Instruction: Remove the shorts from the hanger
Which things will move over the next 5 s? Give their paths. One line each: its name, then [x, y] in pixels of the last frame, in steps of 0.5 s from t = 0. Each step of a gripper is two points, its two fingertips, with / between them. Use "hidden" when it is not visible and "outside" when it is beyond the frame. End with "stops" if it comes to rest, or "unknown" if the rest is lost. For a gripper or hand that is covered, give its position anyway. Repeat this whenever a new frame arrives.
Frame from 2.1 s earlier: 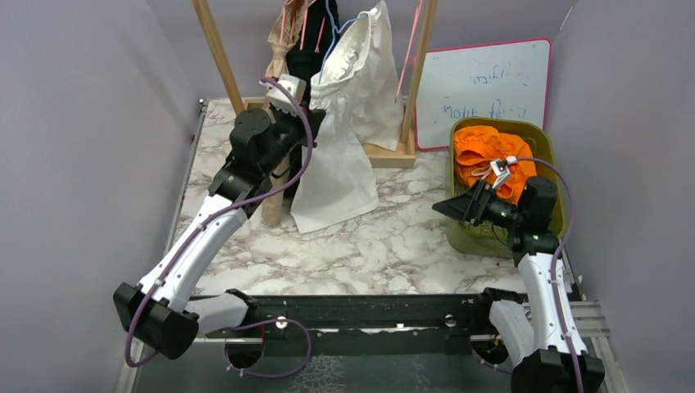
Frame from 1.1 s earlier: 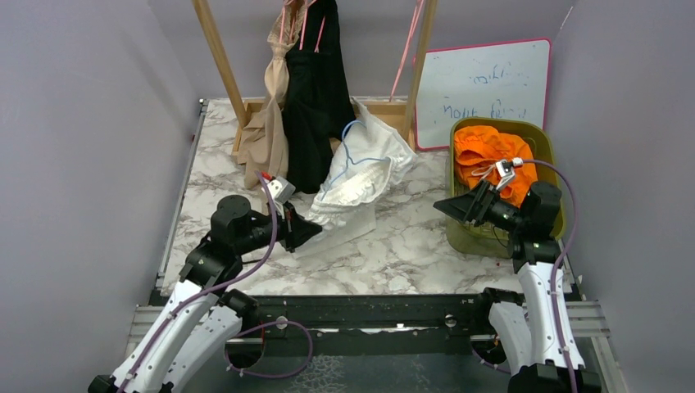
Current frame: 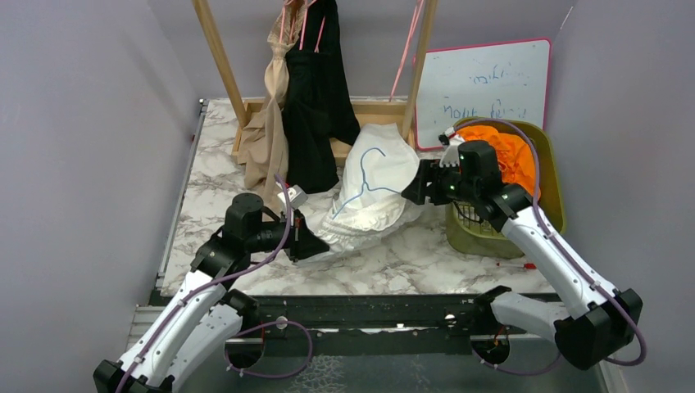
white shorts: [367, 195] [368, 195] [368, 194] [367, 193] [366, 193] [365, 192] [363, 192] [361, 195] [357, 196] stops
blue wire hanger: [366, 196] [365, 196] [364, 198] [363, 201] [359, 201] [355, 200] [352, 200] [350, 196] [346, 185] [349, 184] [355, 190]
robot's left gripper: [330, 246]/[330, 247] [329, 248]/[329, 248] [328, 245]/[328, 245] [325, 247]/[325, 247] [314, 244]/[314, 244] [308, 240]/[308, 240] [302, 237]/[302, 237] [301, 236]/[301, 236] [302, 225]/[302, 225] [310, 229]/[310, 229] [314, 232]/[314, 232]
robot's right gripper: [403, 194]/[422, 192] [415, 196]/[417, 196] [429, 191]/[430, 191] [429, 199]/[430, 199] [419, 194]/[420, 194] [414, 194]/[415, 194] [421, 194]/[422, 194] [407, 205]/[410, 206] [393, 197]/[408, 190] [341, 198]/[357, 182] [344, 171]/[345, 170]

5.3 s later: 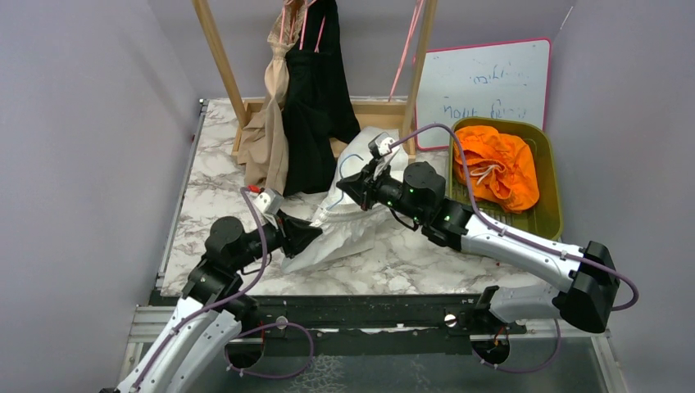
white shorts: [353, 200] [352, 202] [352, 202] [352, 202] [352, 202] [350, 204] [347, 207] [344, 210] stops
robot's right gripper: [337, 183]/[338, 183] [337, 192]/[337, 192] [378, 195]/[406, 187] [393, 187]/[420, 186] [401, 189]/[408, 189] [406, 188]/[407, 188] [405, 195]/[405, 195] [393, 207]/[394, 207] [383, 206]/[397, 203] [337, 227]/[346, 222] [332, 201]/[340, 201]

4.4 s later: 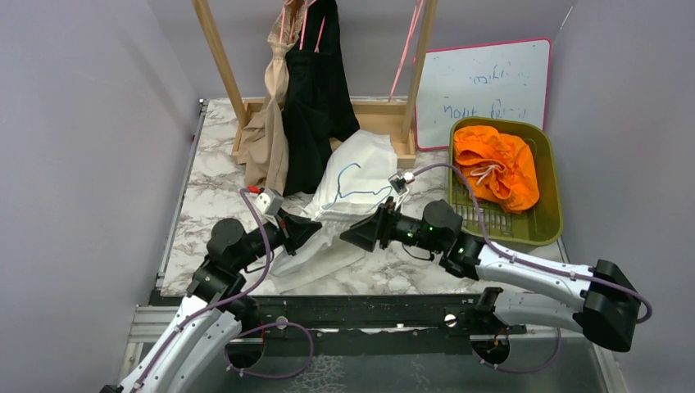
blue wire hanger: [354, 202] [361, 200] [369, 199] [381, 195] [405, 194] [414, 199] [400, 209] [396, 208] [395, 206] [382, 188] [355, 156]
robot's left gripper: [321, 222]/[321, 222] [323, 224]/[323, 224] [324, 224]/[324, 224] [324, 223]/[325, 225] [319, 221]/[319, 221] [307, 223]/[324, 227] [307, 215]/[329, 226] [337, 242]/[348, 255] [355, 264]/[356, 266] [350, 252]/[350, 252] [329, 224]/[329, 224]
robot's right gripper: [342, 232]/[350, 225] [335, 203]/[344, 202] [334, 201]/[334, 201] [363, 183]/[363, 183] [386, 164]/[387, 164] [392, 180]/[392, 180] [367, 199]/[367, 199] [373, 186]/[374, 186] [370, 190]/[370, 190] [369, 194]/[376, 193] [390, 189]/[404, 190]

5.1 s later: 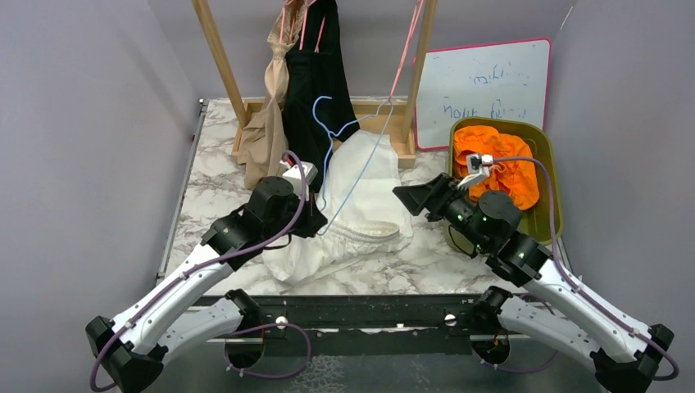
blue wire hanger: [350, 150] [352, 155] [348, 156] [345, 158] [341, 158] [341, 166] [338, 161] [340, 120] [366, 50] [374, 38] [380, 36]
robot's left gripper: [327, 220]/[327, 220] [324, 222]/[324, 222] [327, 226]/[327, 226] [321, 227]/[323, 228] [313, 237]/[320, 239] [314, 230]/[316, 231] [313, 225]/[313, 225] [318, 186]/[318, 186] [341, 120]/[341, 120] [347, 101]/[347, 101] [356, 85]/[356, 85]
robot's right gripper: [396, 187]/[412, 189] [350, 201]/[361, 200] [321, 197]/[326, 196] [319, 196]/[320, 196] [316, 192]/[316, 193] [316, 198]/[316, 198] [316, 201]/[321, 202] [373, 203]/[385, 202] [407, 217]/[424, 221] [411, 221]/[428, 225] [410, 222]/[428, 227]

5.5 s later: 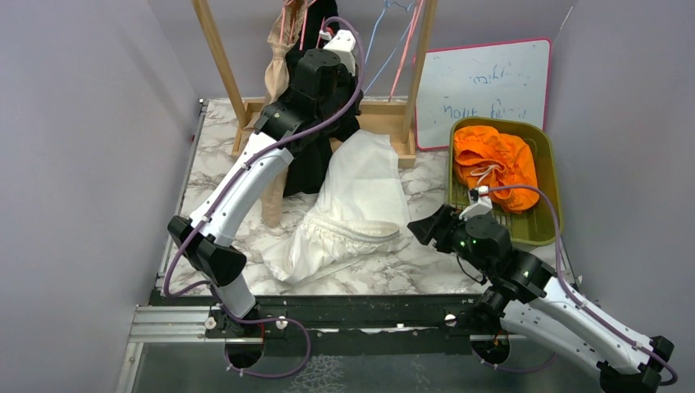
white shorts: [346, 214] [346, 214] [346, 214] [346, 214] [348, 219] [350, 223] [360, 224] [364, 223] [399, 203] [462, 172] [479, 151]
robot's left gripper: [361, 94]/[361, 94] [337, 120]/[359, 125] [297, 183]/[325, 193] [268, 197]/[302, 202] [262, 199]/[297, 202] stops
robot's right gripper: [410, 223]/[428, 228] [405, 225]/[424, 230] [374, 241]/[397, 235] [347, 238]/[360, 211] [336, 248]/[347, 222] [345, 249]/[346, 248] [364, 239]/[365, 238] [364, 223]/[366, 222] [403, 191]/[405, 191] [479, 153]/[481, 153] [468, 115]/[471, 115]

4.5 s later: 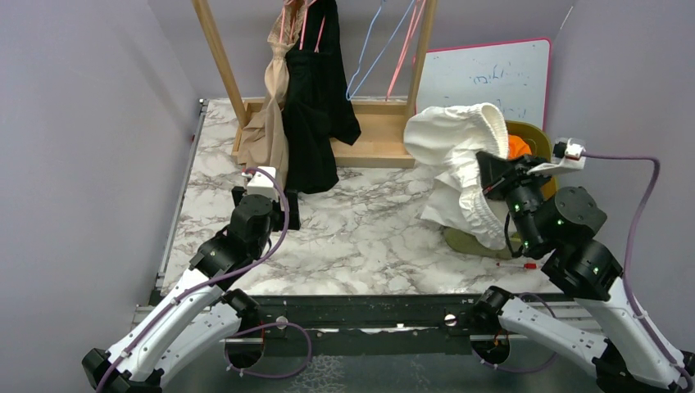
white shorts: [463, 172] [479, 151] [496, 131] [497, 143] [494, 164] [491, 184] stops
robot's right gripper: [480, 152]/[482, 153] [468, 114]/[471, 114] [524, 88]/[527, 89] [511, 137]/[514, 138] [503, 145]/[505, 146] [464, 183]/[466, 184] [463, 173]/[485, 182] [478, 152]/[494, 159] [464, 172]/[479, 178] [469, 149]/[492, 153] [423, 187]/[435, 178]

